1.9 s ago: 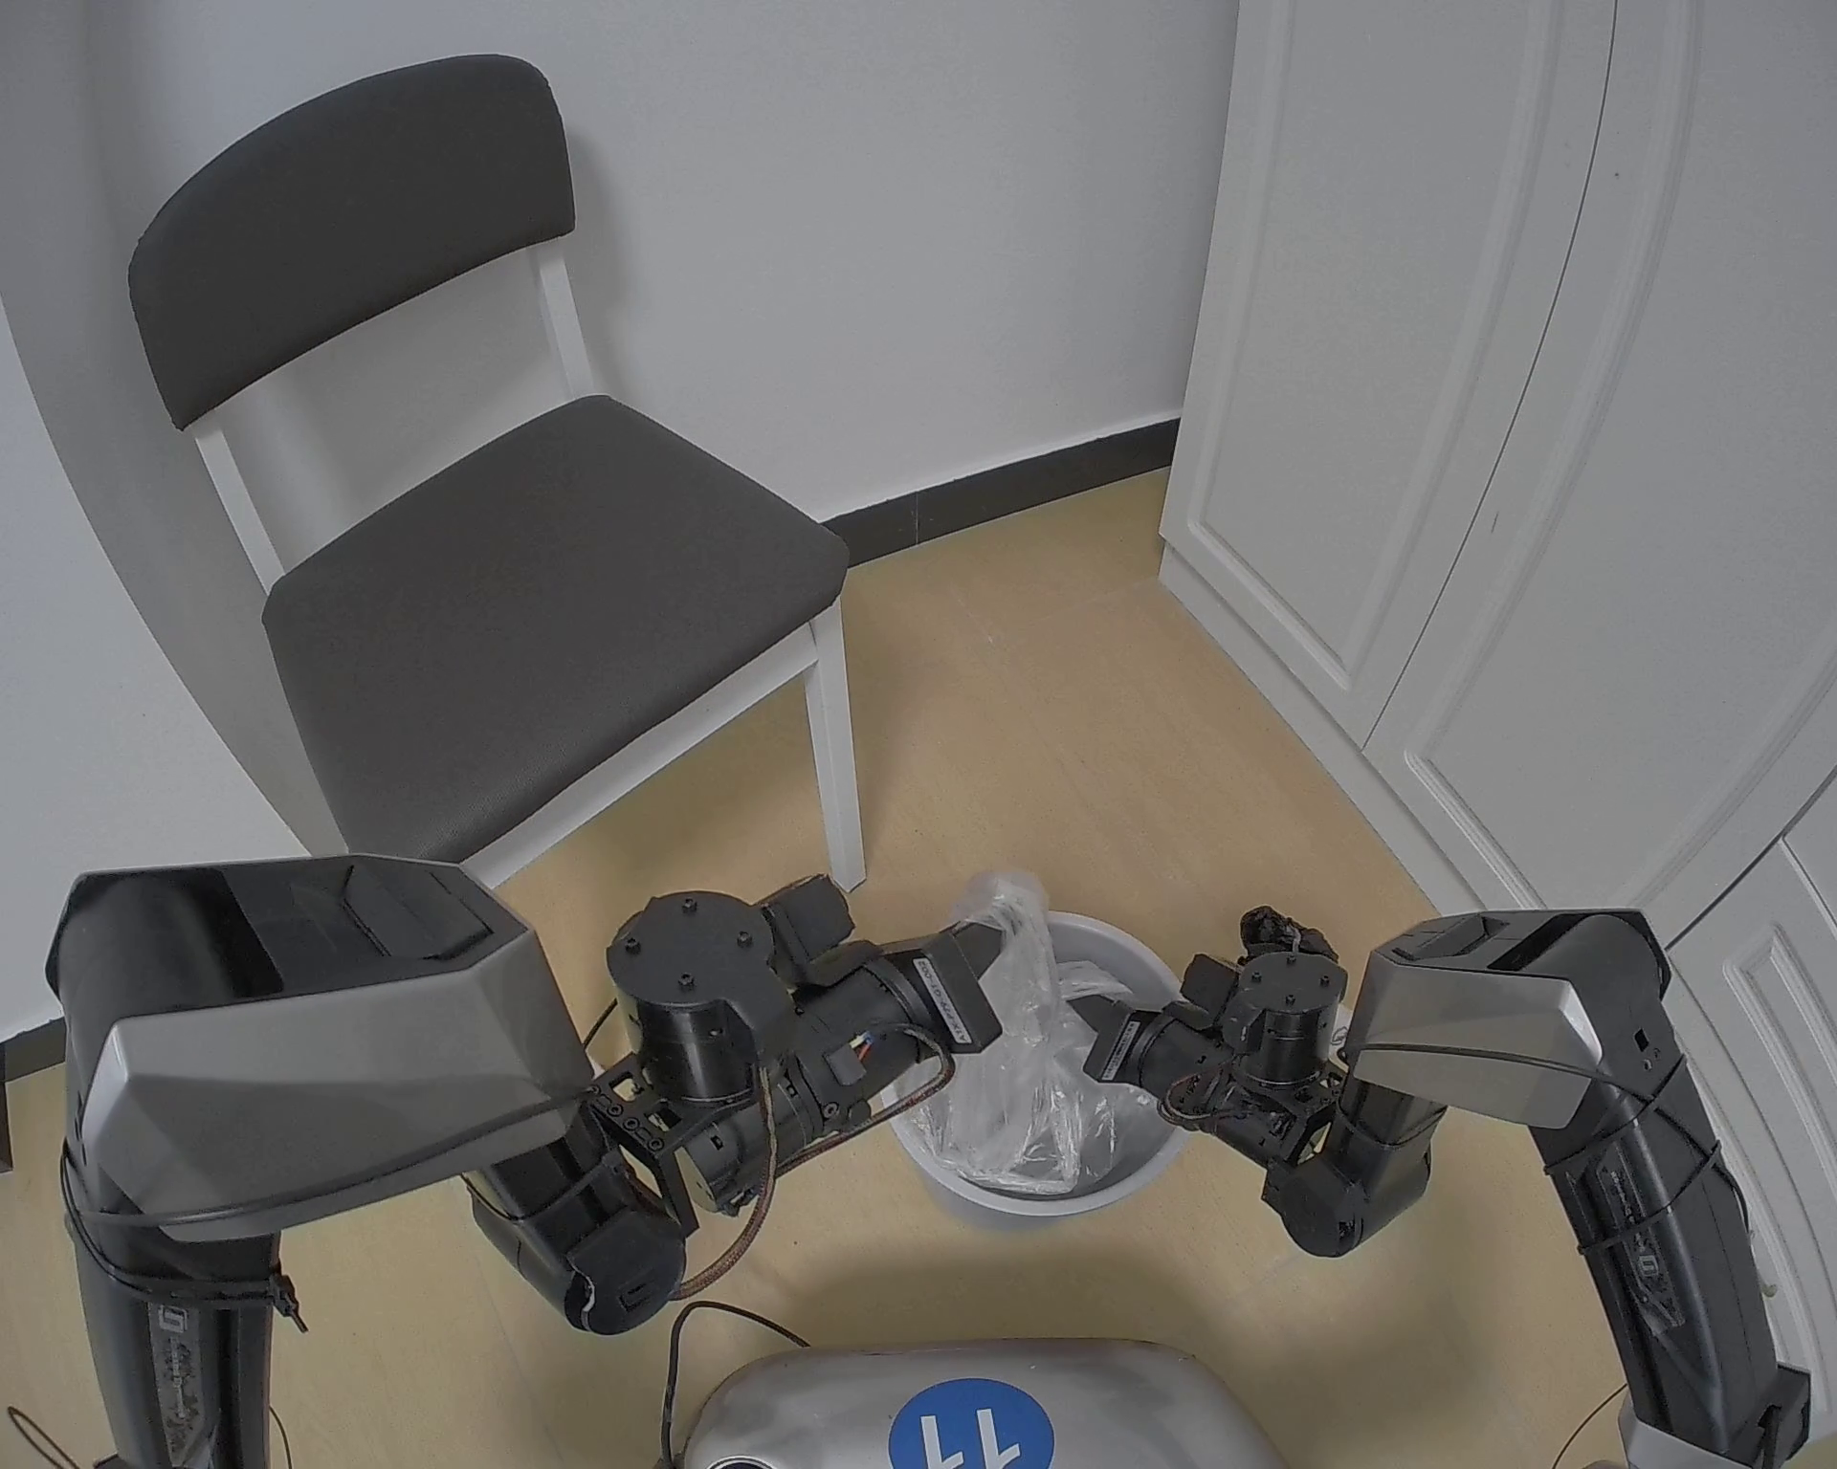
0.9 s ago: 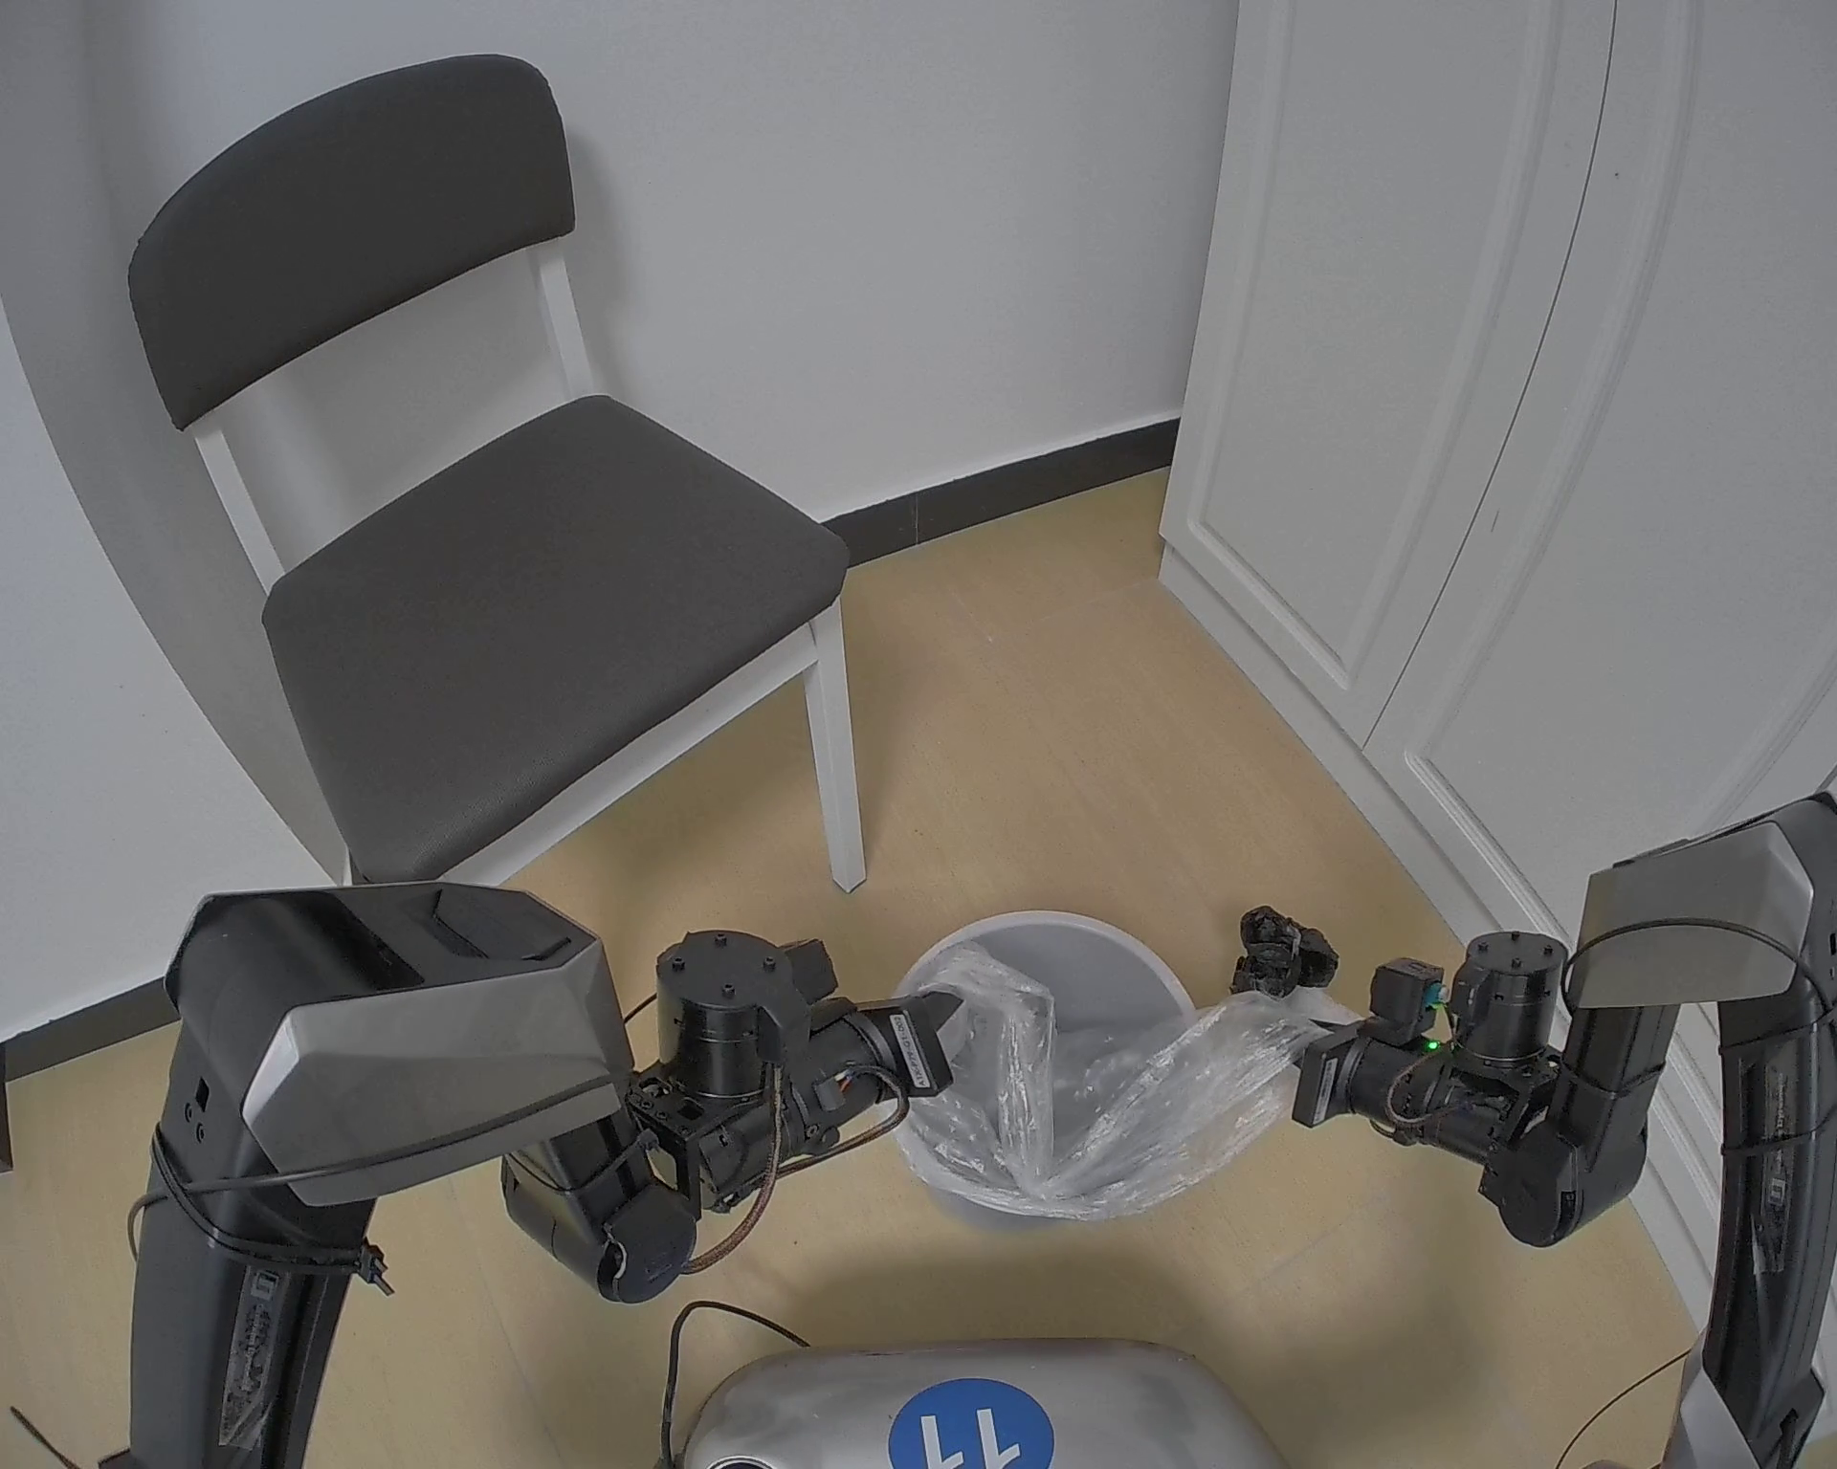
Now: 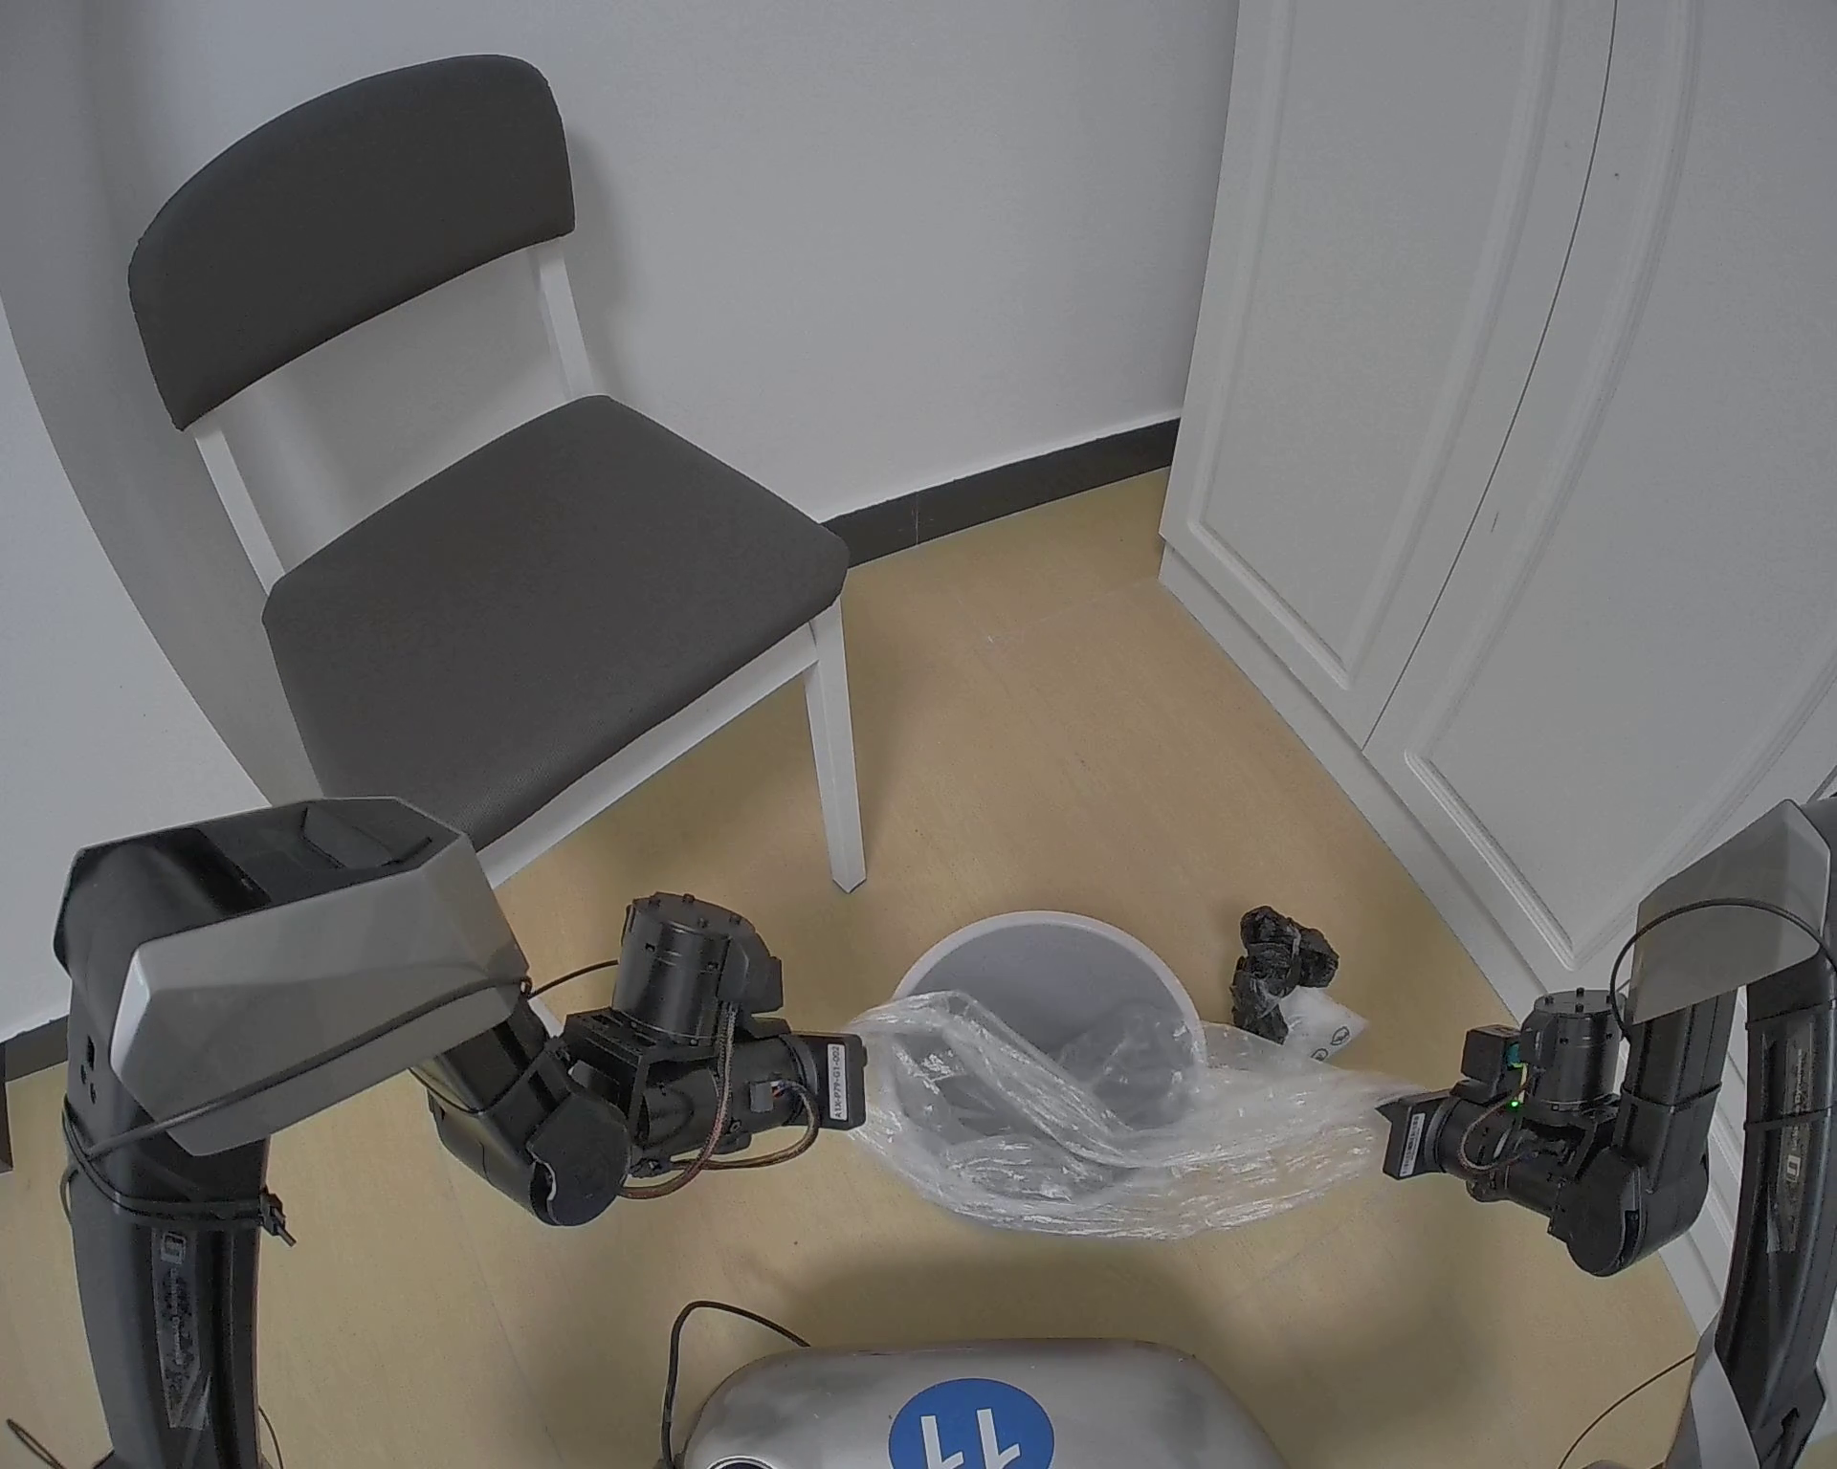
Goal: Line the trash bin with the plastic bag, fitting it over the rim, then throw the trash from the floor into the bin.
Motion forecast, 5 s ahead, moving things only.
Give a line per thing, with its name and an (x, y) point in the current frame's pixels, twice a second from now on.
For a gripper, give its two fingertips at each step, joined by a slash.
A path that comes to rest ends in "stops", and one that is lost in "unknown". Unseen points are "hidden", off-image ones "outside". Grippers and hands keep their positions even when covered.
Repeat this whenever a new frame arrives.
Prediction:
clear plastic bag: (1119, 1122) (1119, 1128) (1125, 1118) (1130, 1108) (1128, 1113) (1107, 1140) (1085, 1154) (1076, 1156) (1070, 1130) (1064, 1120) (1056, 1123)
robot's left gripper: (854, 1052)/(861, 1053) (805, 1067)/(812, 1069) (803, 1122)/(810, 1125) (835, 1087)/(842, 1088) (871, 979)/(878, 979) (834, 1070)/(841, 1071) (747, 1131)/(754, 1134) (762, 1148)/(768, 1151) (789, 1029)/(796, 1030) (779, 1085)/(786, 1088) (759, 1086)/(765, 1089)
robot's right gripper: (1381, 1099)/(1386, 1098) (1417, 1142)/(1423, 1140) (1400, 1162)/(1405, 1160) (1372, 1138)/(1377, 1137) (1406, 1088)/(1411, 1088) (1374, 1142)/(1379, 1141) (1383, 1184)/(1388, 1183) (1376, 1180)/(1381, 1179) (1341, 1147)/(1346, 1146) stops

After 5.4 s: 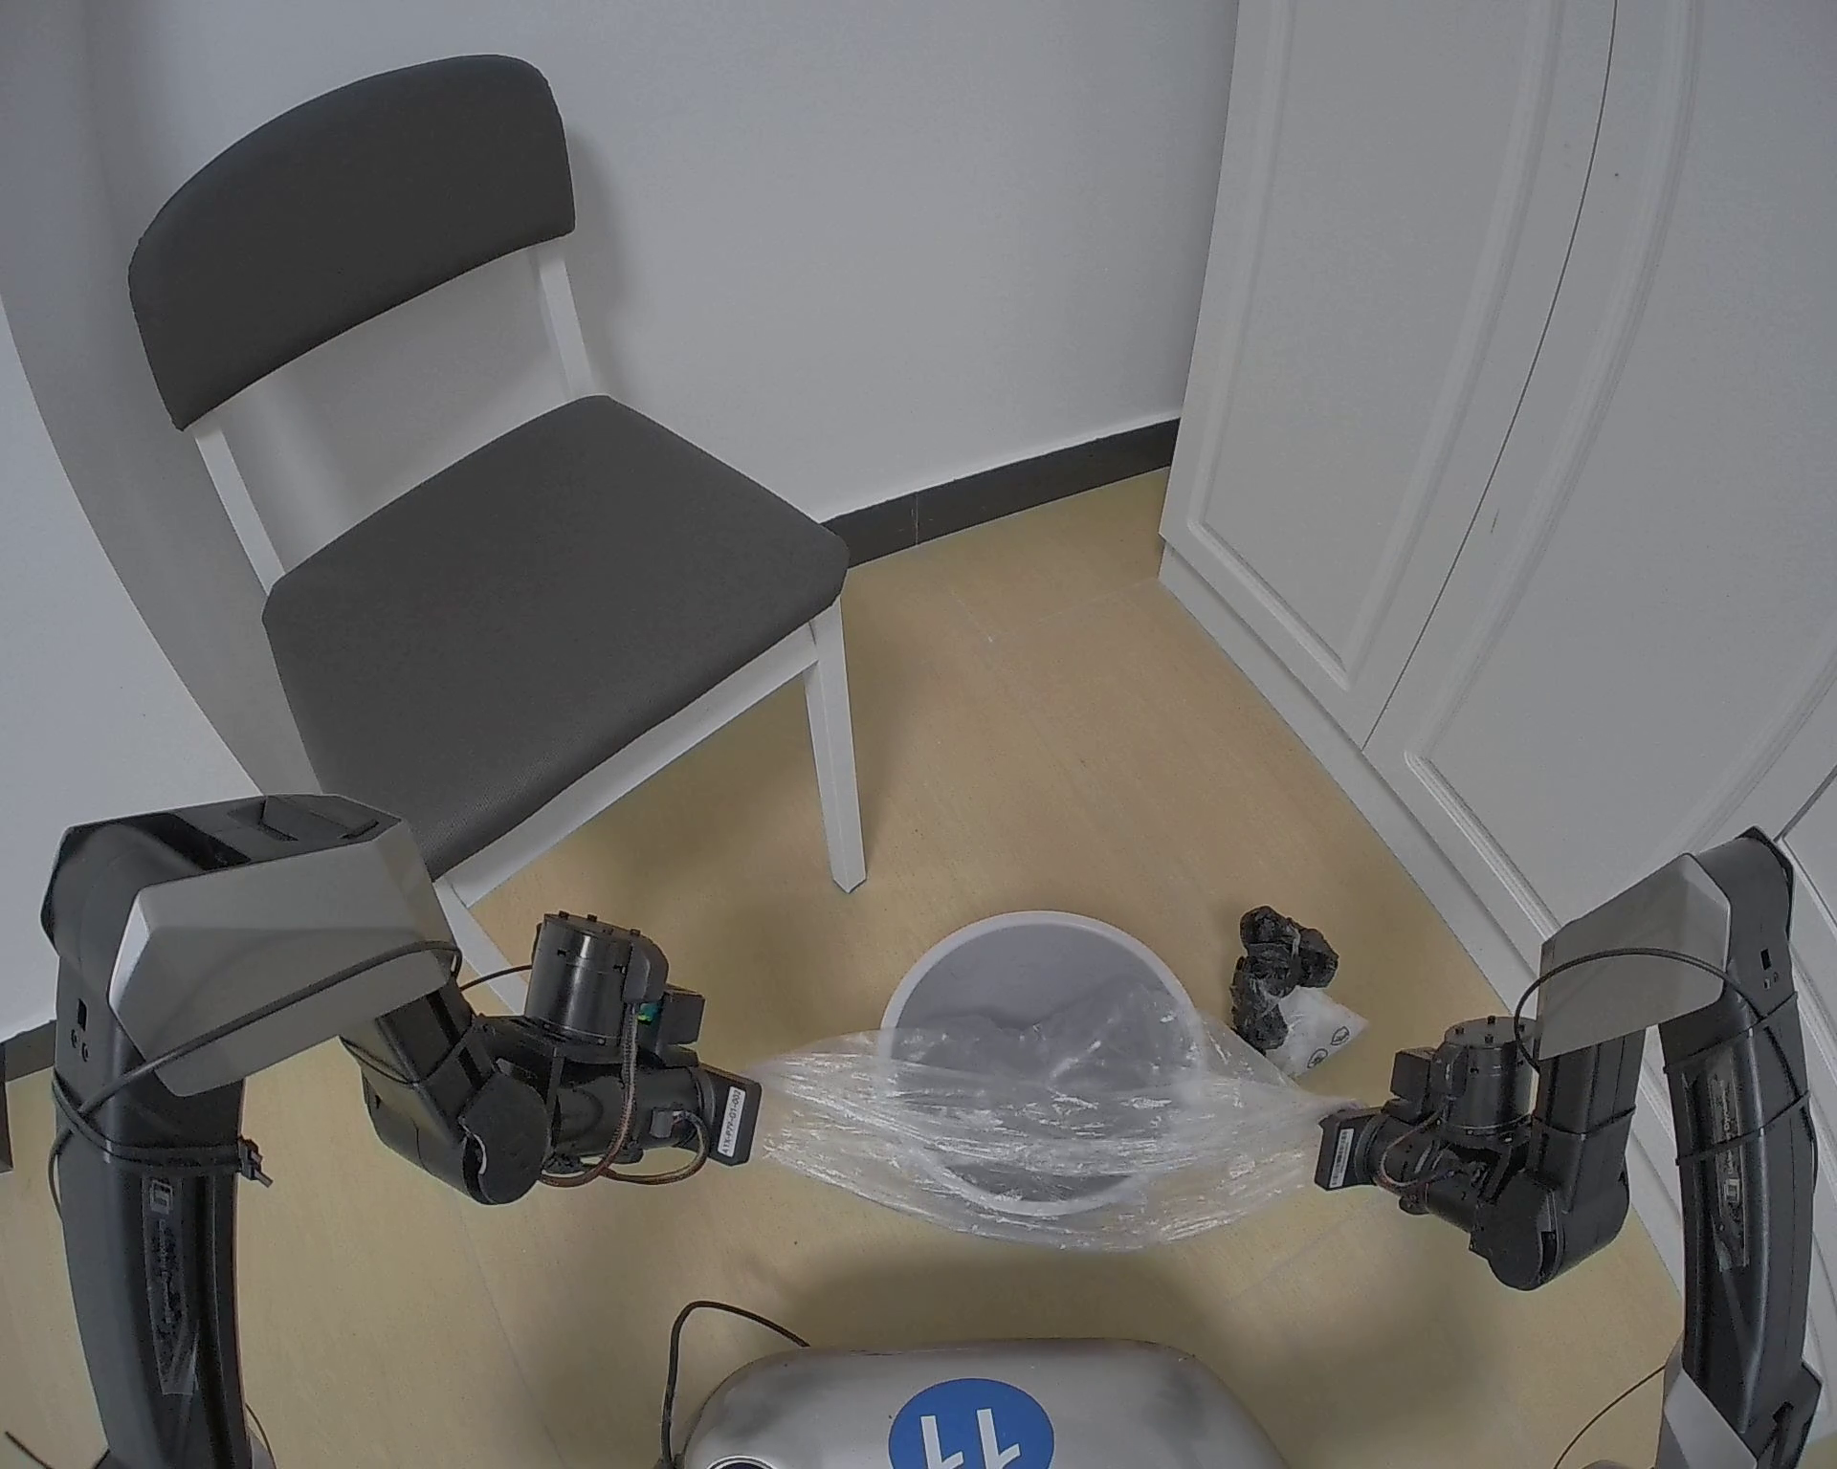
robot's left gripper: (747, 1087)/(754, 1089) (740, 1093)/(746, 1096) (754, 1108)/(760, 1111) (759, 1106)/(765, 1109) (756, 1099)/(762, 1102) (744, 1091)/(750, 1093) (747, 1087)/(753, 1090) (751, 1065)/(762, 1070) (693, 1059)/(805, 1118) (657, 1070)/(764, 1157) (640, 1036)/(751, 1131)
robot's right gripper: (1324, 1117)/(1329, 1117) (1261, 1009)/(1266, 1008) (1288, 1044)/(1293, 1044) (1261, 1052)/(1354, 1036) (1346, 1100)/(1401, 1061) (1424, 1115)/(1450, 1076) (1411, 1042)/(1443, 1032) (1318, 972)/(1408, 950) (1194, 1028)/(1313, 951) (1107, 1137)/(1207, 1022) (1098, 1169)/(1185, 1053)

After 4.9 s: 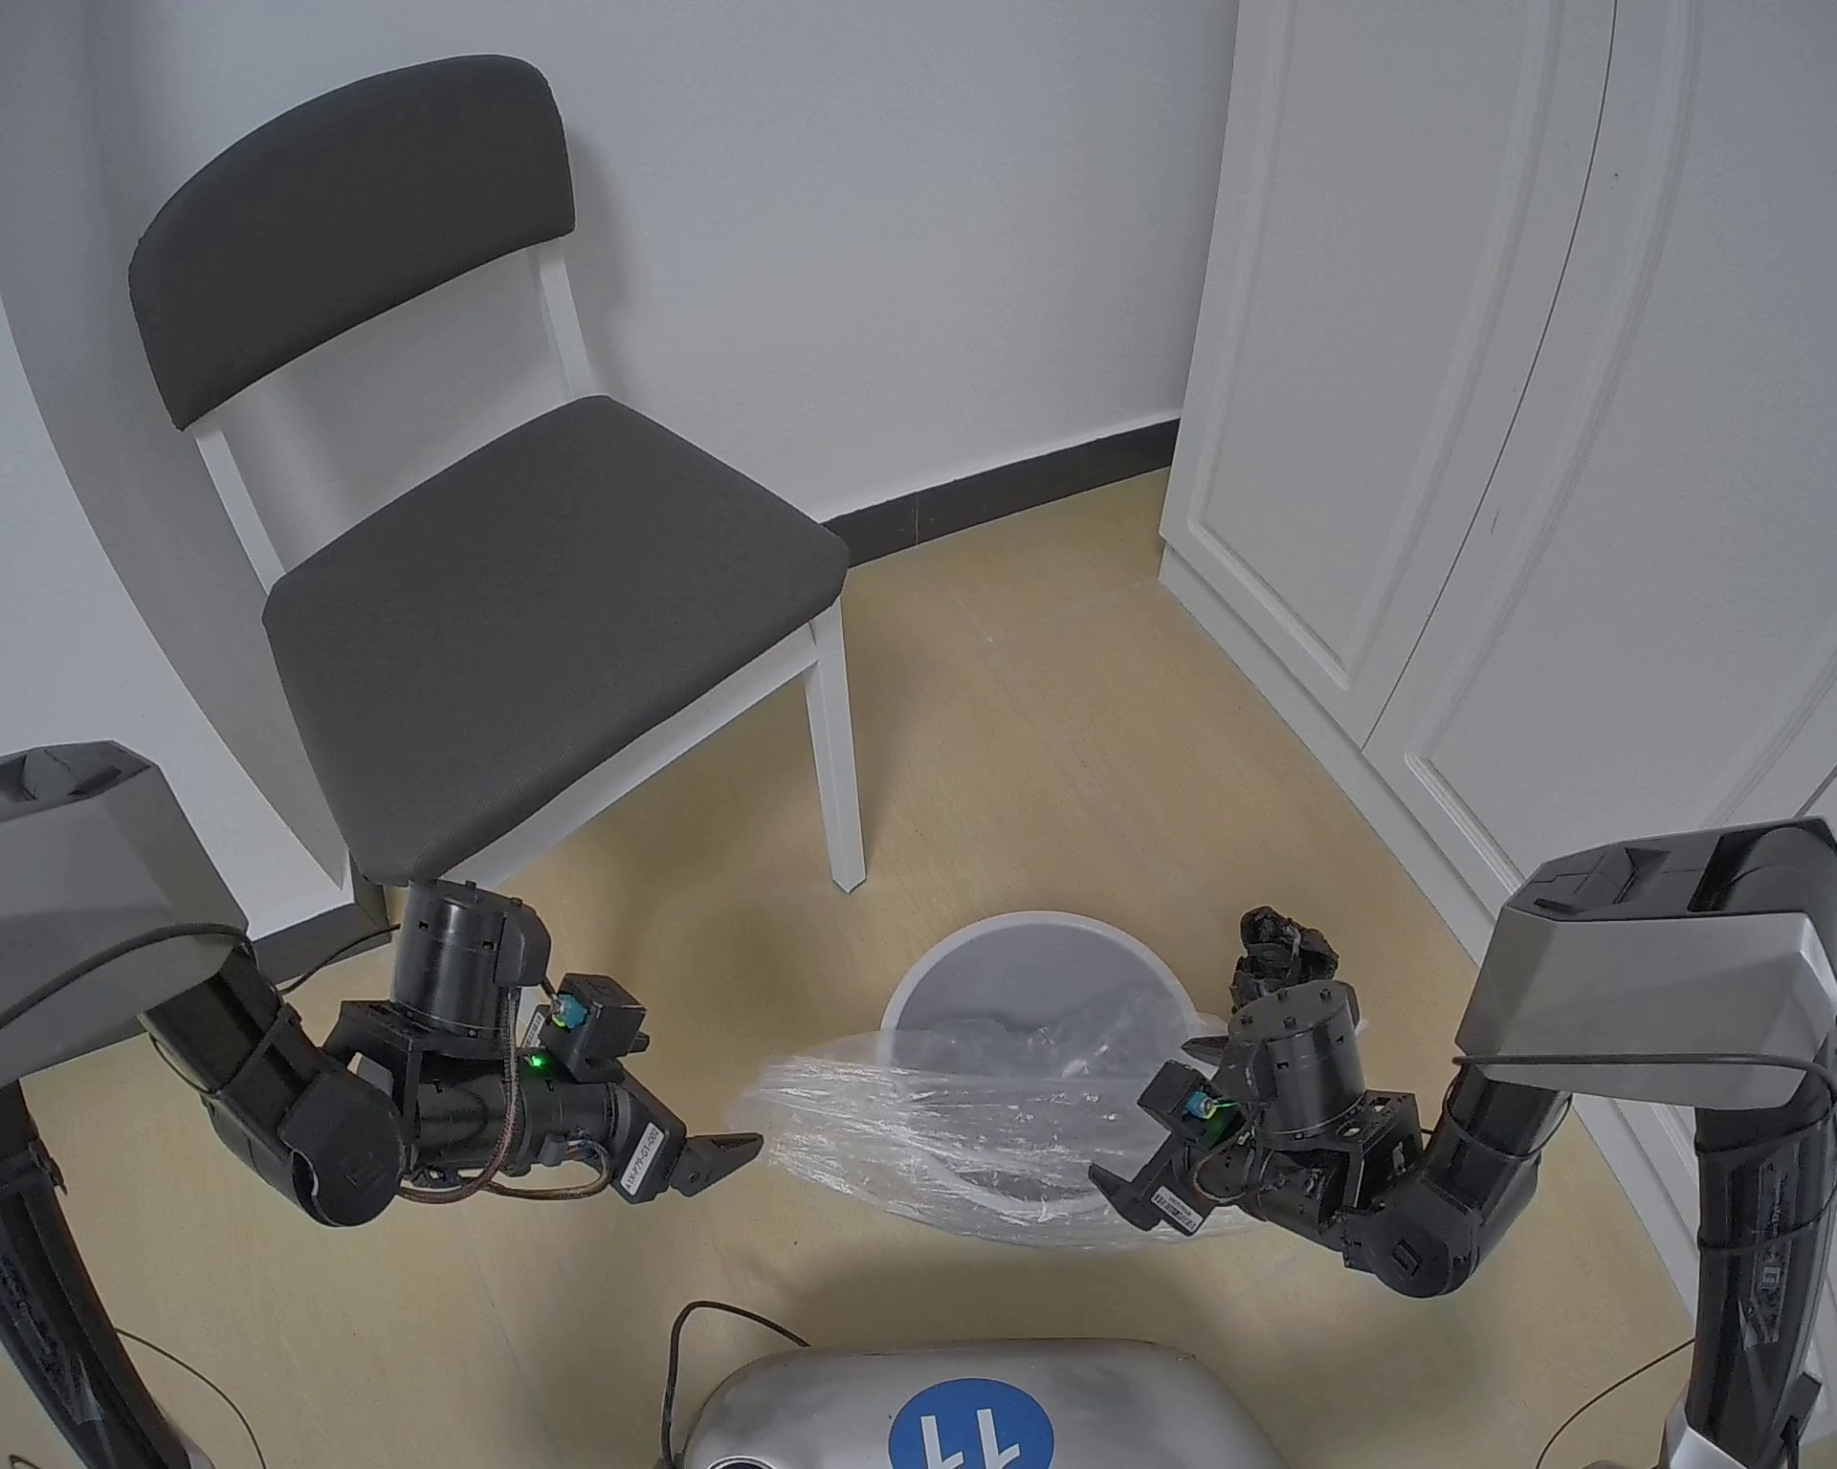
clear plastic bag: (1051, 1133) (1051, 1133) (1051, 1131) (1051, 1121) (1051, 1072) (1046, 1021) stops
robot's left gripper: (644, 1045)/(754, 1140) (633, 1018)/(746, 1114) (634, 1012)/(747, 1108) (631, 1003)/(744, 1097) (634, 979)/(749, 1073) (635, 955)/(753, 1050) (635, 947)/(754, 1044) (631, 931)/(752, 1029) (718, 987)/(852, 1081) (756, 968)/(907, 991) (749, 960)/(888, 975)
robot's right gripper: (1099, 1166)/(1188, 1050) (1062, 1211)/(1148, 1083) (1067, 1170)/(1154, 1055) (1101, 1053)/(1106, 1048) (1067, 897)/(1072, 892) (1019, 742)/(1024, 739) (951, 798)/(1060, 740) (985, 909)/(1094, 823) (1166, 959)/(1307, 895) (1229, 874)/(1367, 845) (1216, 842)/(1328, 840)

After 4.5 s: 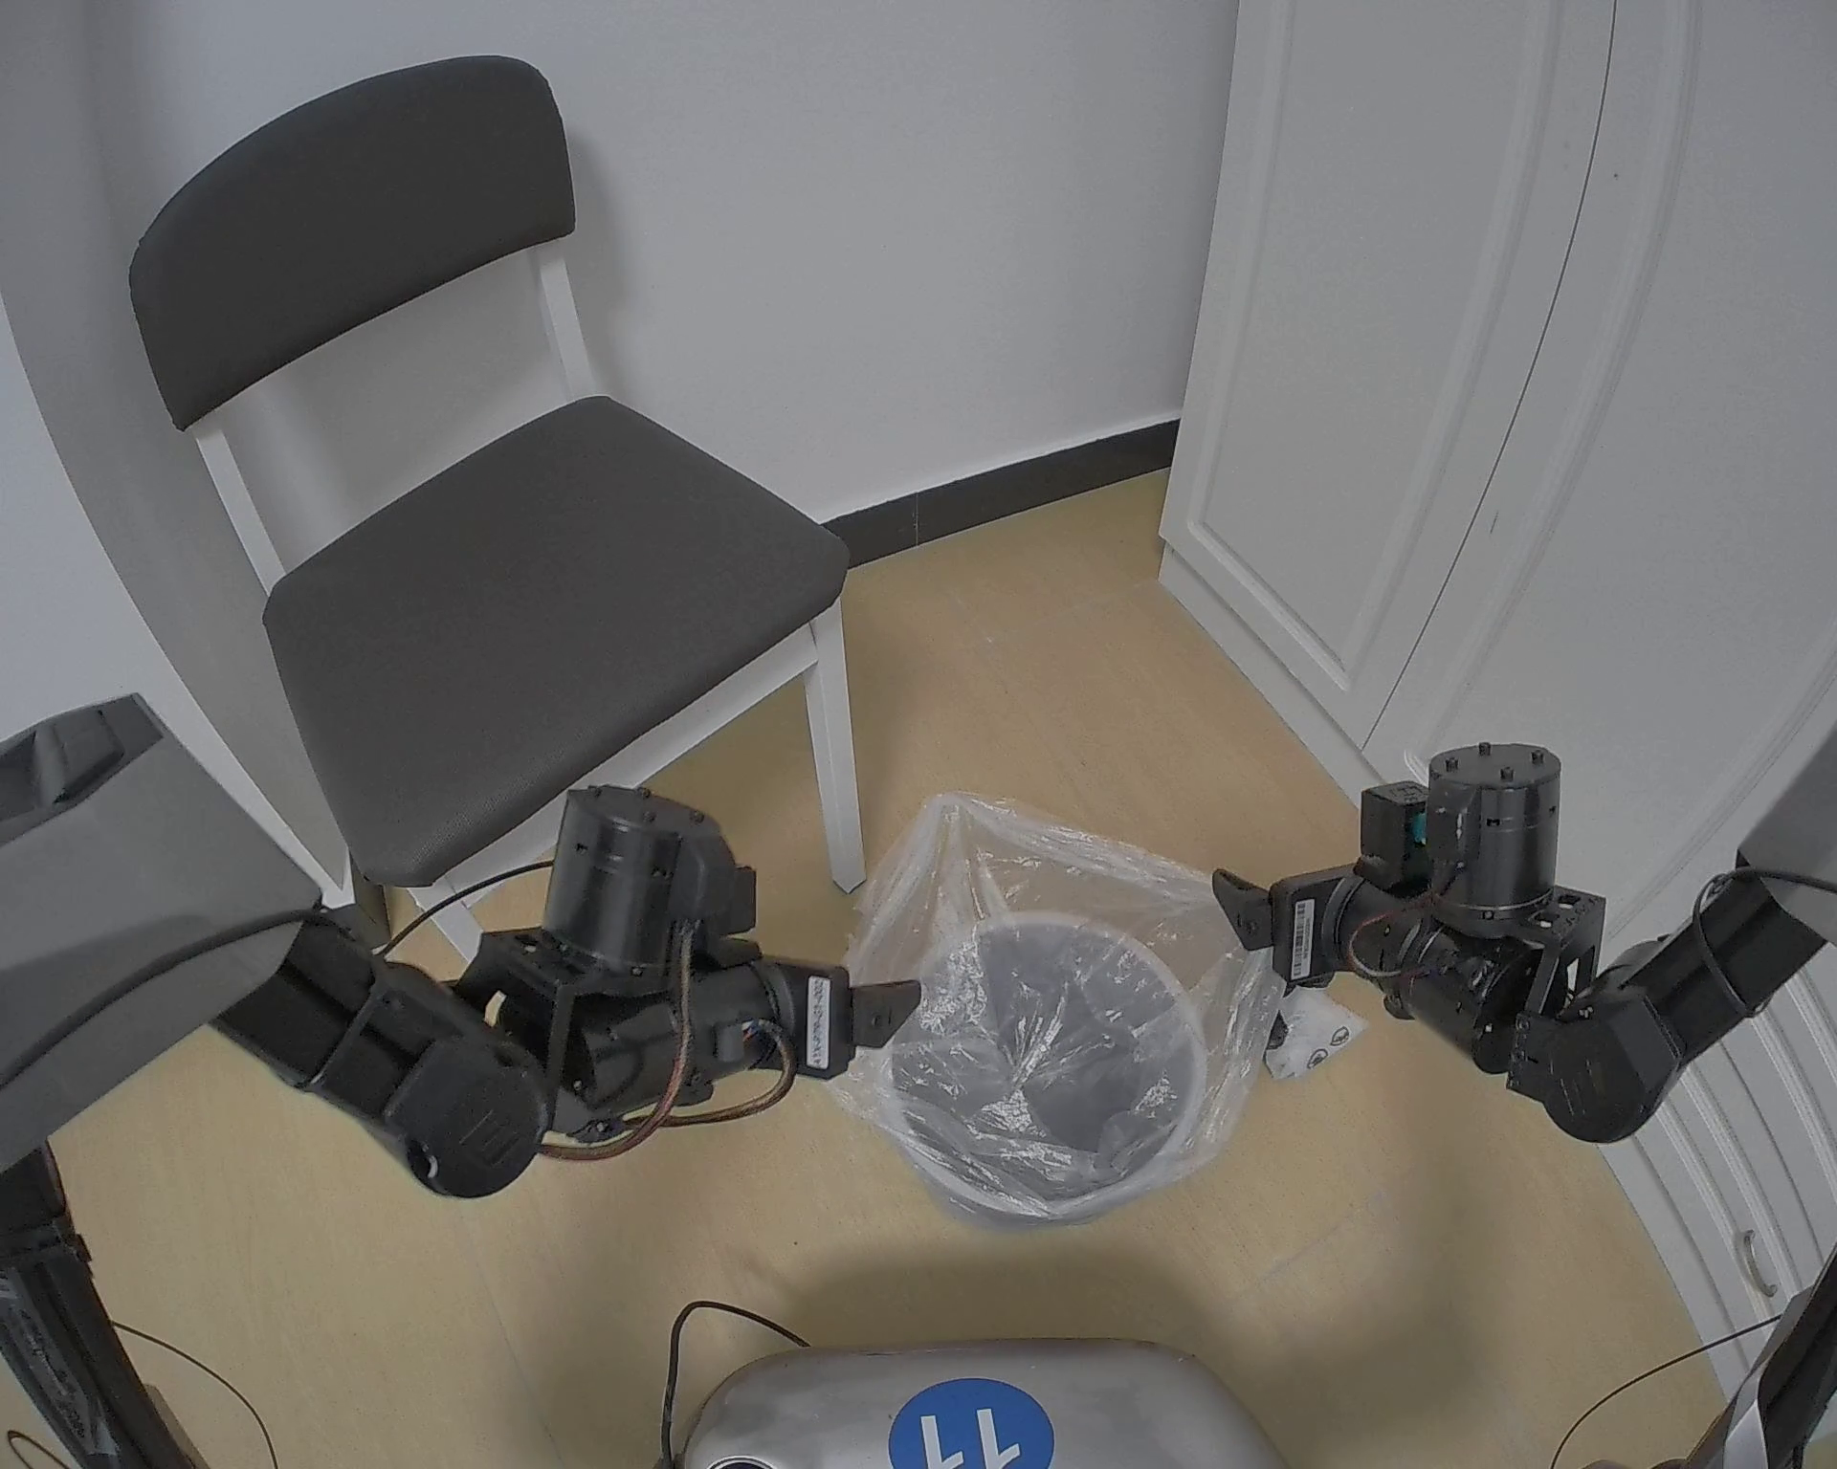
clear plastic bag: (1045, 1013) (1045, 1013) (1045, 1013) (1045, 1016) (1045, 1016) (1042, 1021) (1039, 1033) (1037, 1058) stops
robot's left gripper: (756, 968)/(907, 991) (749, 960)/(888, 975) (719, 980)/(851, 992) (771, 967)/(903, 988) (745, 959)/(871, 972) (725, 958)/(846, 966) (721, 967)/(841, 976) (716, 991)/(835, 1004) (696, 1008)/(816, 1029) (701, 1000)/(825, 1025) (706, 1004)/(832, 1035)
robot's right gripper: (1229, 874)/(1367, 845) (1216, 842)/(1328, 840) (1184, 917)/(1285, 919) (1167, 871)/(1271, 870) (1183, 879)/(1282, 881) (1180, 880)/(1276, 883) (1169, 908)/(1261, 913) (1165, 941)/(1258, 946) (1185, 944)/(1279, 950) (1206, 939)/(1304, 934) (1210, 1008)/(1303, 989)

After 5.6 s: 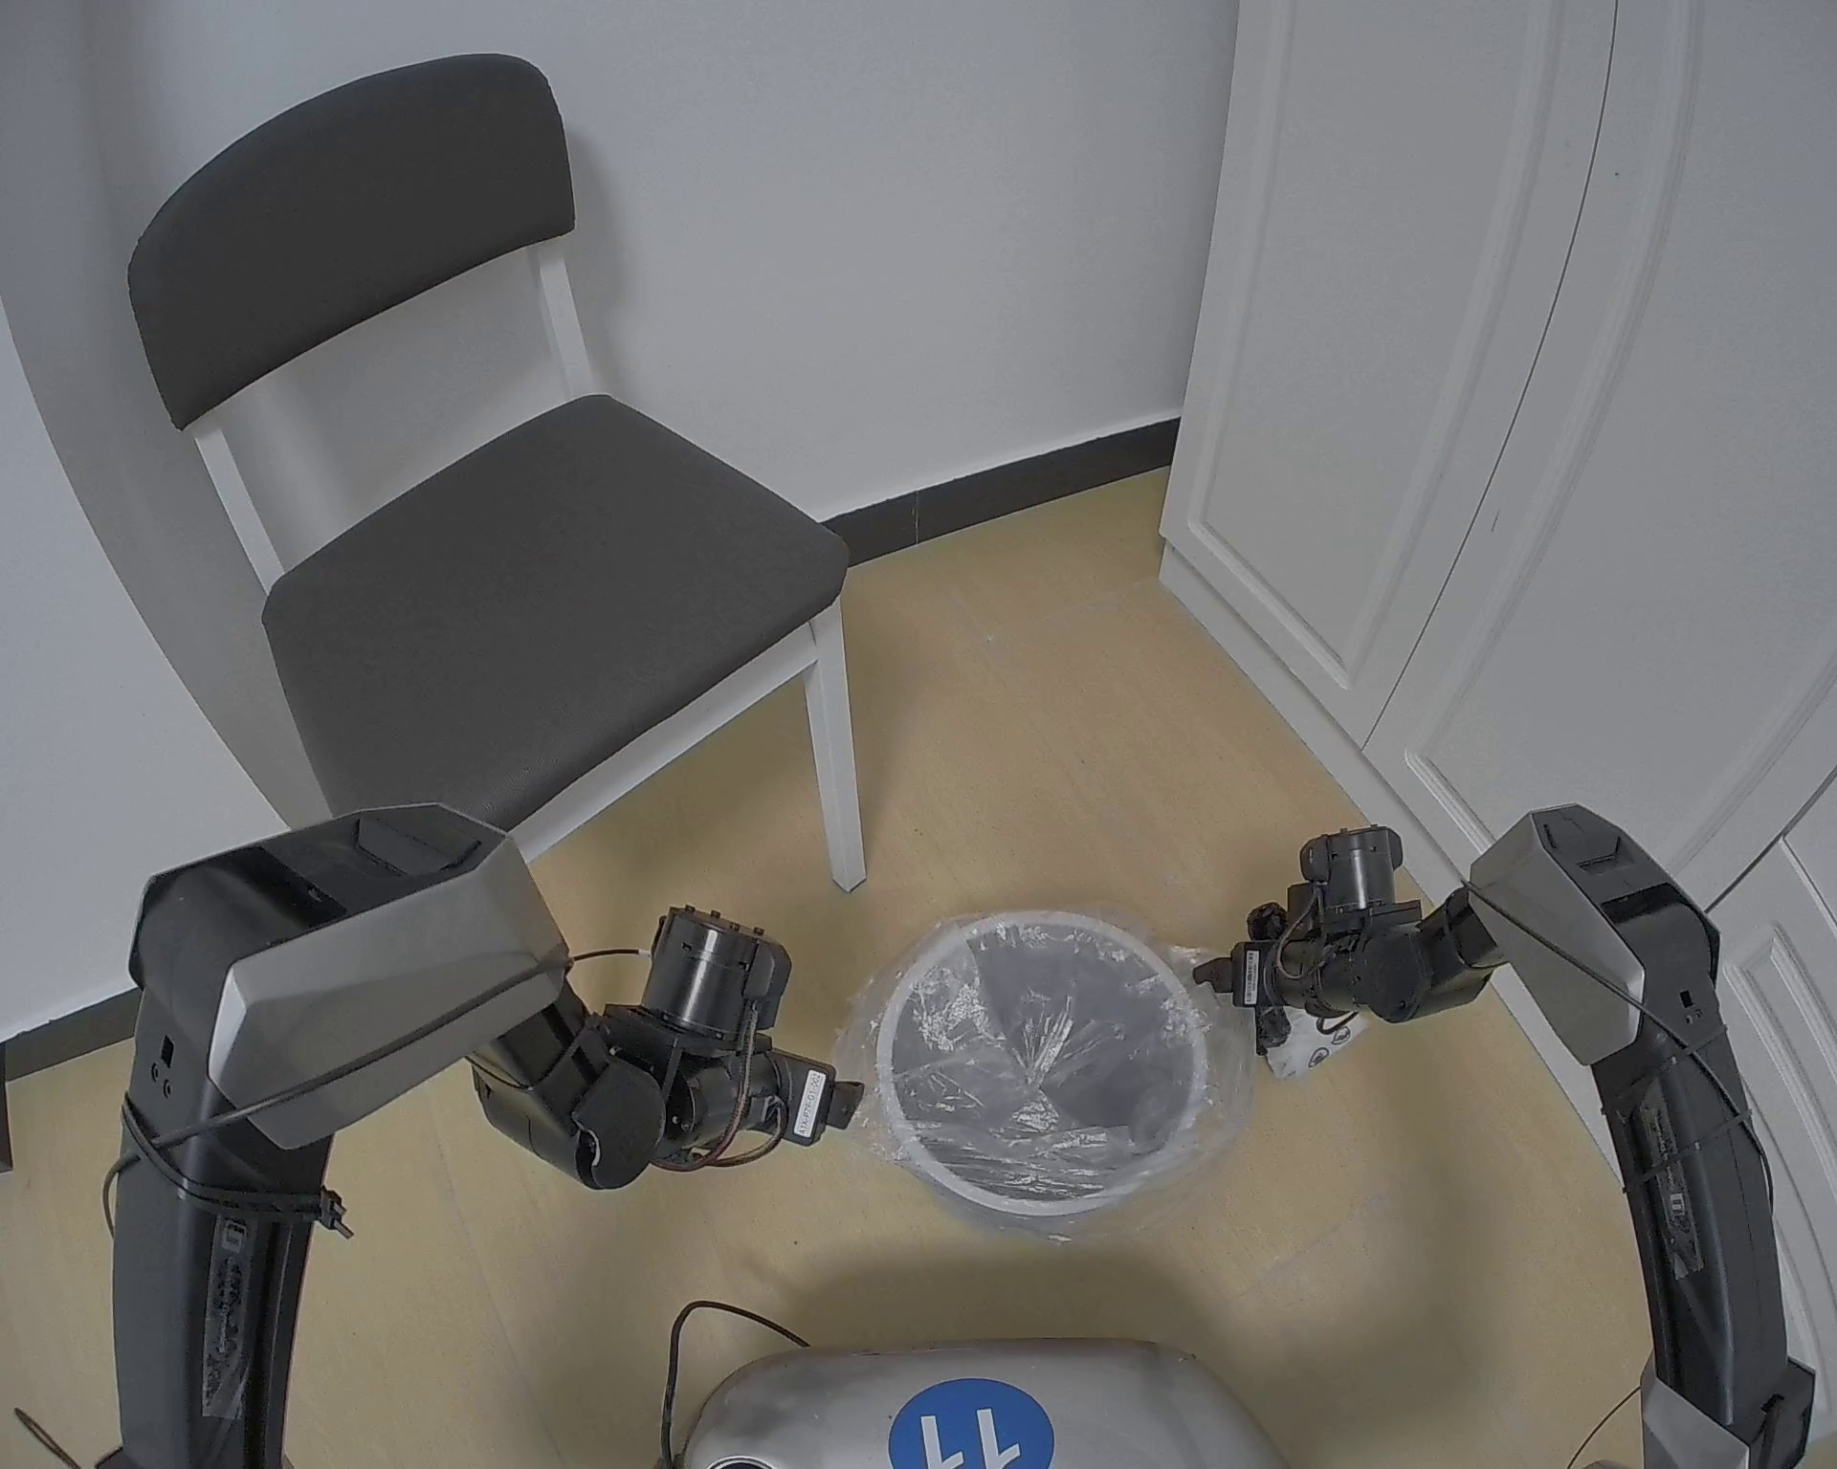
robot's left gripper: (729, 1048)/(853, 1087) (738, 1070)/(858, 1115) (700, 1047)/(817, 1090) (683, 1046)/(801, 1088) (683, 1044)/(801, 1087) (689, 1037)/(808, 1081) (712, 1033)/(835, 1082) (757, 1055)/(883, 1113) (815, 1041)/(940, 1101) (818, 1005)/(935, 1082) (773, 1009)/(888, 1088)
robot's right gripper: (1202, 973)/(1294, 971) (1208, 975)/(1301, 973) (1192, 943)/(1293, 924) (1083, 1080)/(1191, 1020) (1061, 1149)/(1164, 1076) (1022, 1202)/(1120, 1114) (990, 1250)/(1085, 1157) (939, 1272)/(1037, 1176) (944, 1232)/(1050, 1131) (1025, 1152)/(1137, 1039) (1093, 1097)/(1204, 989)

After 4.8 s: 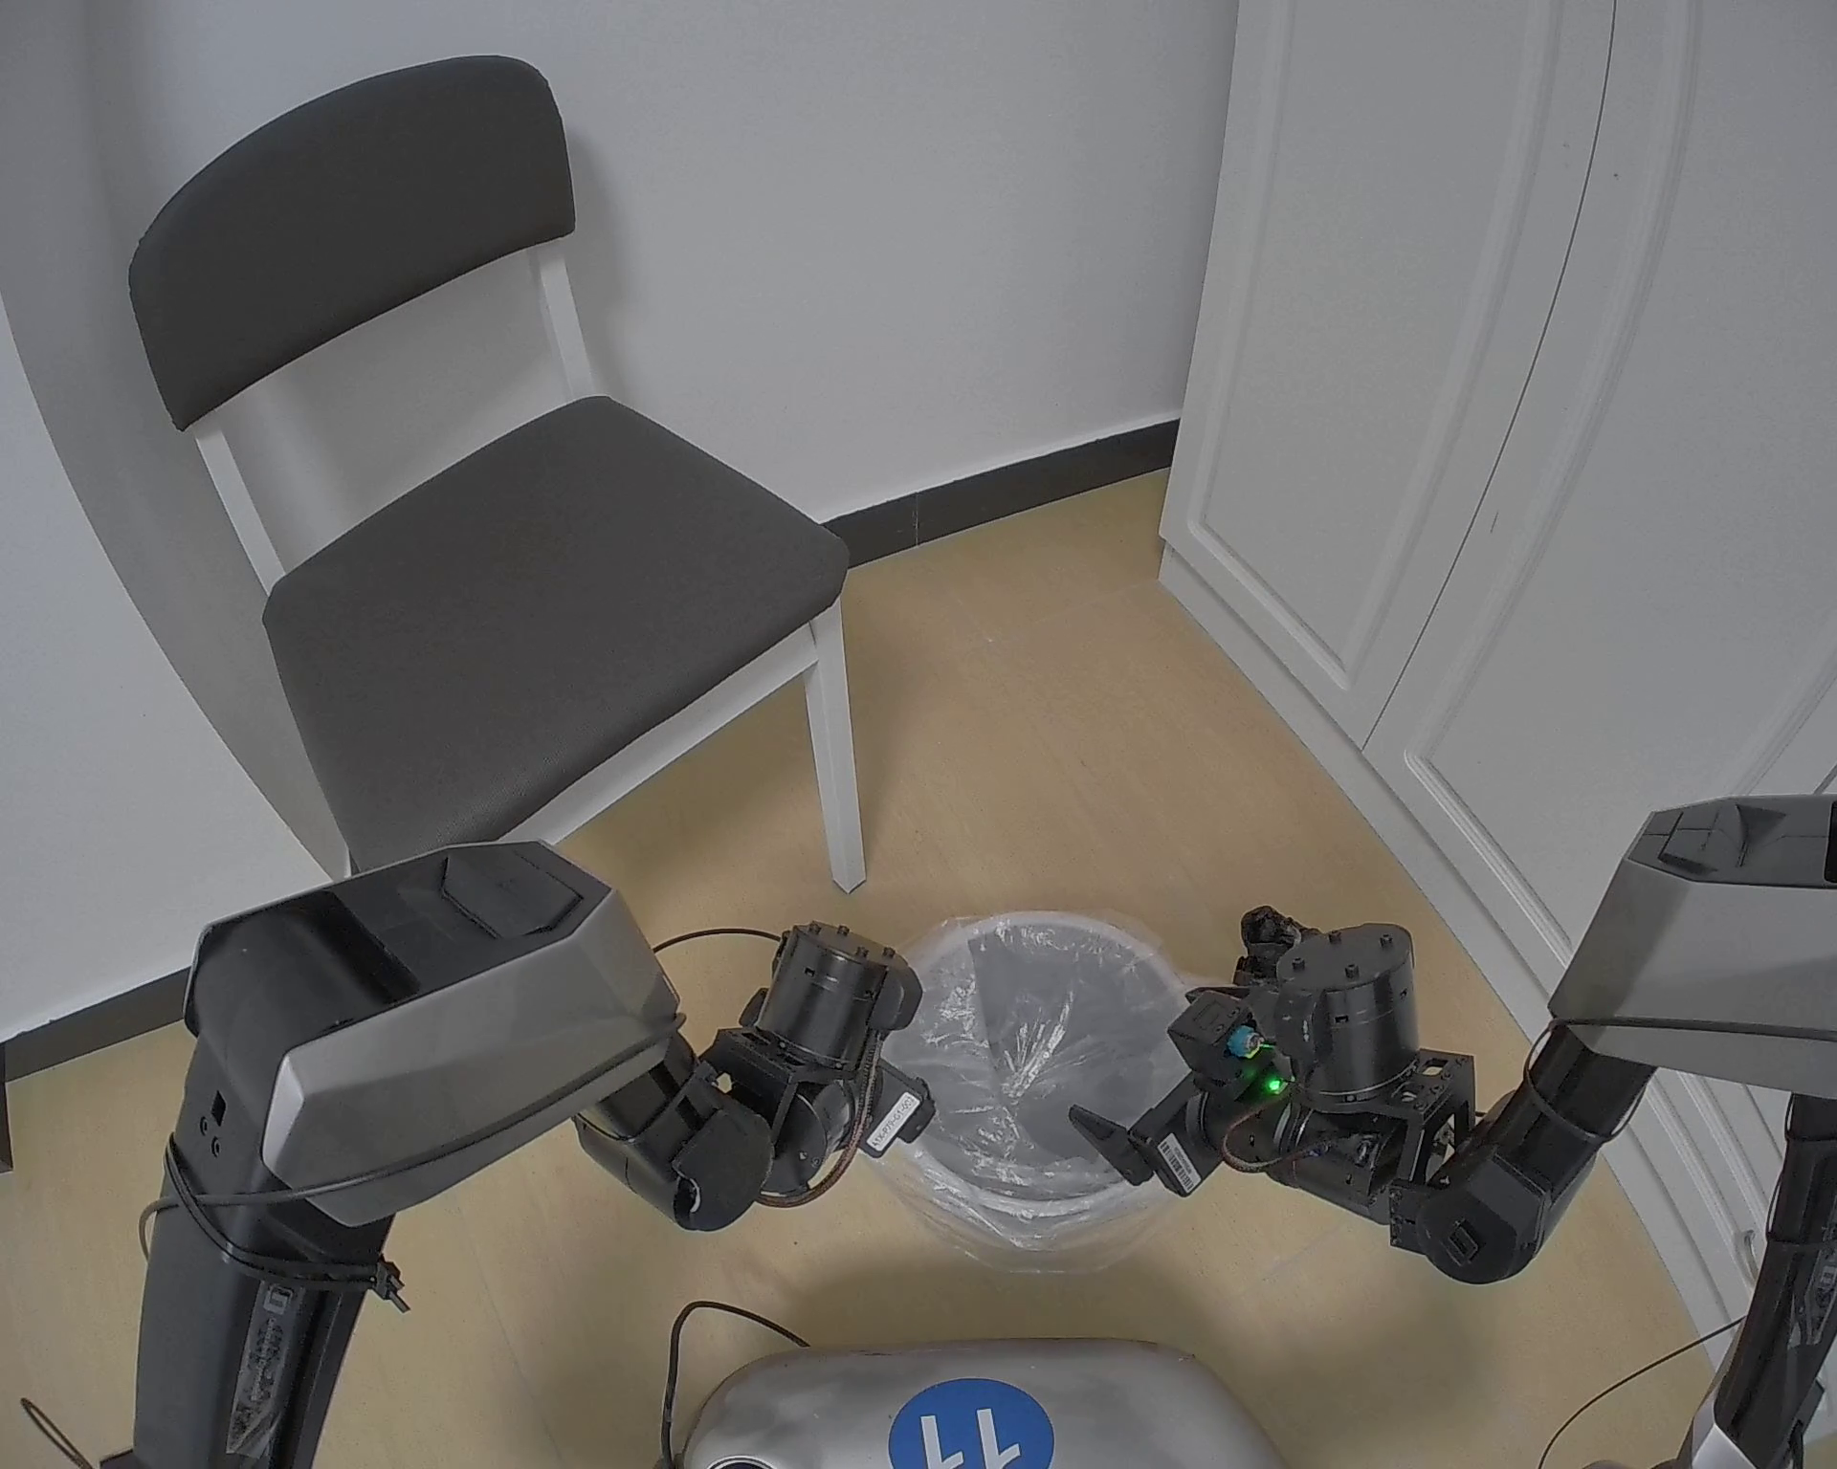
robot's left gripper: (800, 1003)/(913, 1083) (744, 1005)/(863, 1080) (785, 1025)/(912, 1082) (728, 1045)/(853, 1102) (736, 1002)/(847, 1059) (746, 970)/(852, 1022) (745, 997)/(849, 1049) (731, 998)/(843, 1042) (721, 950)/(847, 1002) (845, 978)/(973, 1055) (894, 977)/(1010, 1062)
robot's right gripper: (1080, 1110)/(1190, 1001) (1101, 1088)/(1210, 984) (1104, 1078)/(1212, 977) (1113, 1066)/(1222, 969) (1154, 1018)/(1261, 934) (1204, 970)/(1307, 901) (1225, 972)/(1324, 910) (1199, 978)/(1302, 916) (1125, 1011)/(1235, 937) (1270, 907)/(1378, 835) (1371, 819)/(1472, 760)

